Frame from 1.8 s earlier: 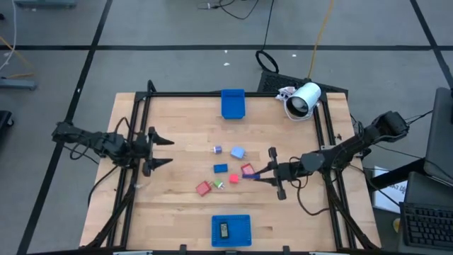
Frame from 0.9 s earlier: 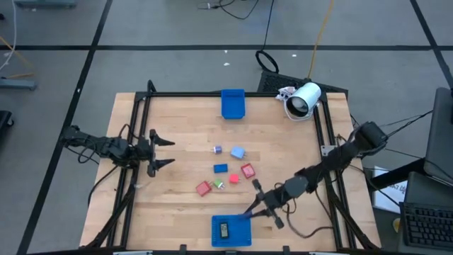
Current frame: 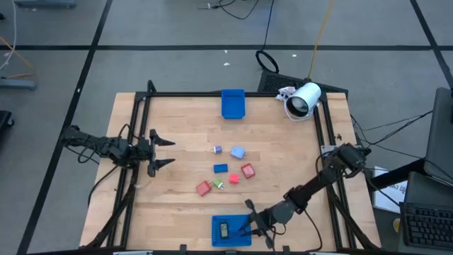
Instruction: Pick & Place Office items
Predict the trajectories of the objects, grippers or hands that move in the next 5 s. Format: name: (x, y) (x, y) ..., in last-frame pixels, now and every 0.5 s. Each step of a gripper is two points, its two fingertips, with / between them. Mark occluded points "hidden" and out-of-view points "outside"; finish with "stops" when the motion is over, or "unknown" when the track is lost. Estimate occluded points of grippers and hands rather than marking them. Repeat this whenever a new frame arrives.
robot's right gripper: (240, 236)/(238, 233) (241, 235)/(240, 232) (241, 235)/(240, 232) (240, 236)/(239, 233) (240, 235)/(239, 232) (240, 236)/(239, 231) (239, 226)/(237, 221) (244, 192)/(243, 187) (253, 173)/(253, 169) (260, 170)/(260, 165) (243, 183)/(243, 170)

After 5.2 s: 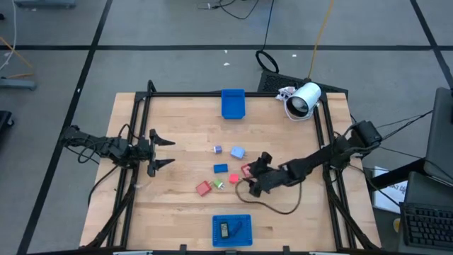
red wall charger: (248, 171) (249, 168) (251, 166) hidden hidden hidden hidden (263, 169) stops
robot's right gripper: (243, 178)/(248, 166) (239, 175)/(246, 164) (250, 168)/(257, 160) (254, 160)/(261, 153) (266, 162)/(270, 154) (265, 161)/(270, 154) (270, 165)/(276, 153) (263, 170)/(267, 157) (260, 175)/(263, 162) stops

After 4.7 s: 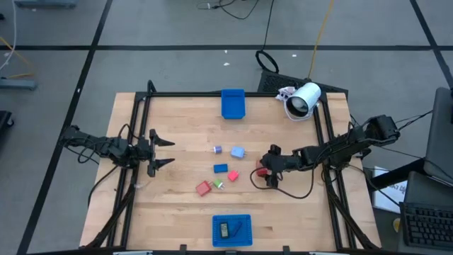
red wall charger: (262, 168) (261, 167) (261, 167) (262, 168) (263, 168) (261, 167) (257, 164) (251, 160) (244, 162) (236, 161) (234, 147)
robot's right gripper: (259, 176)/(261, 162) (258, 176)/(258, 162) (258, 174)/(258, 160) (260, 174)/(259, 161) (260, 173)/(260, 161) (259, 173)/(259, 161) (255, 169)/(255, 157) (249, 166)/(248, 152) (242, 170)/(241, 156) (234, 169)/(233, 156) (229, 153)/(232, 140)

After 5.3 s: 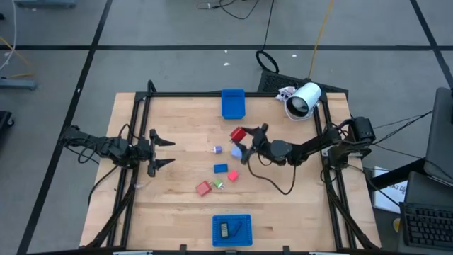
red wall charger: (238, 135) (238, 123) (237, 112) (234, 106) (231, 104) (234, 106) stops
robot's right gripper: (233, 138)/(240, 128) (237, 132)/(246, 124) (232, 117)/(241, 111) (227, 107)/(235, 101) (226, 106)/(235, 101) (229, 107)/(238, 103) (228, 107)/(238, 103) (228, 107)/(238, 102) (226, 108)/(236, 103) (225, 109)/(236, 103) (216, 139)/(218, 130)

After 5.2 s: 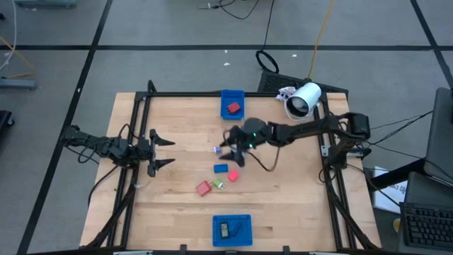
robot's right gripper: (219, 157)/(220, 146) (234, 166)/(236, 154) (237, 158)/(242, 145) (236, 160)/(240, 146) (237, 160)/(241, 148) (239, 159)/(242, 150) (238, 160)/(242, 150) (236, 156)/(241, 145) (237, 158)/(240, 149) stops

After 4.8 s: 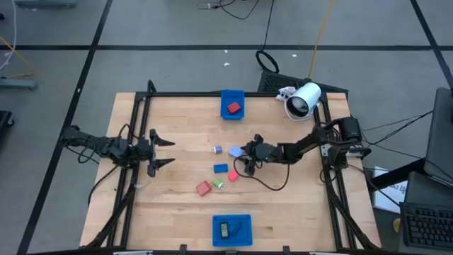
light blue wall charger: (236, 152) (236, 150) (236, 148) (236, 150) (234, 164) (235, 172) (236, 178) (236, 178) (236, 178) (235, 178) (233, 166)
robot's left gripper: (175, 145)/(175, 159) (175, 144)/(175, 159) (175, 144)/(175, 159) (175, 144)/(175, 159) (175, 144)/(175, 159) (175, 144)/(175, 159) (175, 144)/(175, 159) (175, 144)/(175, 159) (175, 144)/(175, 159) (174, 135)/(173, 145) (185, 140)/(189, 144)
robot's right gripper: (237, 157)/(239, 149) (236, 153)/(238, 145) (237, 153)/(240, 145) (237, 153)/(240, 145) (237, 169)/(236, 161) (241, 182)/(237, 173) (241, 182)/(237, 173) (241, 182)/(236, 173) (241, 182)/(236, 173) (241, 182)/(236, 173) (236, 172)/(235, 162)

